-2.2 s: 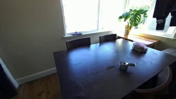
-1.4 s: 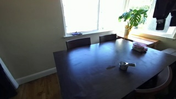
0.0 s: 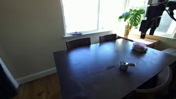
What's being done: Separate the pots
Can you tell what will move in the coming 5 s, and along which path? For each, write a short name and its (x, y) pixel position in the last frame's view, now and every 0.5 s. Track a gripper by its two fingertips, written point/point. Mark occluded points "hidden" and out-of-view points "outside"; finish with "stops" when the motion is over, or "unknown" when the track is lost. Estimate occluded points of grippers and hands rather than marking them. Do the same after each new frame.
gripper: (151, 35)/(143, 38) (149, 35)/(141, 38) (148, 42)/(142, 46) (144, 48)/(139, 51) (144, 48)/(139, 51) (142, 53)/(138, 57) (137, 58)/(134, 62) (135, 60)/(132, 64) (132, 62)/(131, 67) (131, 64)/(131, 66) (131, 64)/(131, 66)

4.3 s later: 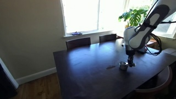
small metal measuring cup: (125, 65) (125, 64) (125, 64) (125, 58) (124, 58) (119, 62) (114, 68) (115, 69) (115, 70) stops
smallest metal measuring cup: (125, 64) (125, 63) (125, 63) (125, 58) (124, 57) (119, 62) (114, 67) (115, 69) (116, 69) stops
gripper: (132, 63)/(131, 67) (131, 64)/(131, 66) (131, 63)/(131, 65) (131, 58)/(130, 60) (130, 58)/(130, 60) (125, 62)/(125, 64) (120, 68)/(120, 70) (120, 70)/(120, 72) (123, 65)/(123, 71) (127, 59)/(127, 65) (137, 56)/(135, 62)

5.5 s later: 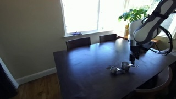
gripper: (137, 60)/(133, 64) (134, 63)/(130, 67) (134, 65)/(129, 69) (133, 65)/(129, 68) (133, 65)/(129, 68) (133, 64)/(129, 67) (134, 65)/(130, 68) (135, 67)/(131, 70) (134, 68)/(132, 70) (134, 67)/(130, 69) (133, 64)/(128, 67)

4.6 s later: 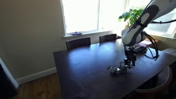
medium metal measuring cup: (125, 65) (125, 65) (125, 65) (125, 65) (125, 65) (125, 65) (124, 63) (122, 61) (117, 60) (113, 61) (112, 62)
gripper: (134, 66)/(130, 69) (133, 64)/(127, 67) (131, 66)/(128, 68) (131, 67)/(127, 69) (130, 68)/(128, 69) (130, 67)/(128, 68) (129, 64)/(127, 65) (128, 63)/(126, 64) (122, 63)/(121, 64) (118, 62)/(116, 63) (116, 64)/(114, 65)

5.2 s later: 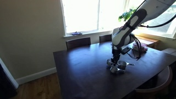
gripper: (116, 65)/(115, 66) (117, 63)/(114, 65) (118, 59)/(115, 63) (123, 63)/(123, 68) (127, 67)/(130, 73) (124, 69)/(128, 75) (120, 67)/(124, 74) (120, 67)/(123, 74) (116, 69)/(118, 74) (115, 71)/(115, 73) (114, 72)/(115, 72)

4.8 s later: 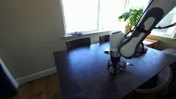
gripper: (115, 72)/(115, 72) (114, 72)/(115, 72) (113, 71)/(114, 71) (114, 71)/(114, 71) (112, 69)/(113, 70) (115, 68)/(117, 72) (117, 68)/(118, 75) (117, 70)/(118, 74) (117, 67)/(118, 73) (118, 70)/(118, 74) (118, 72)/(118, 74)

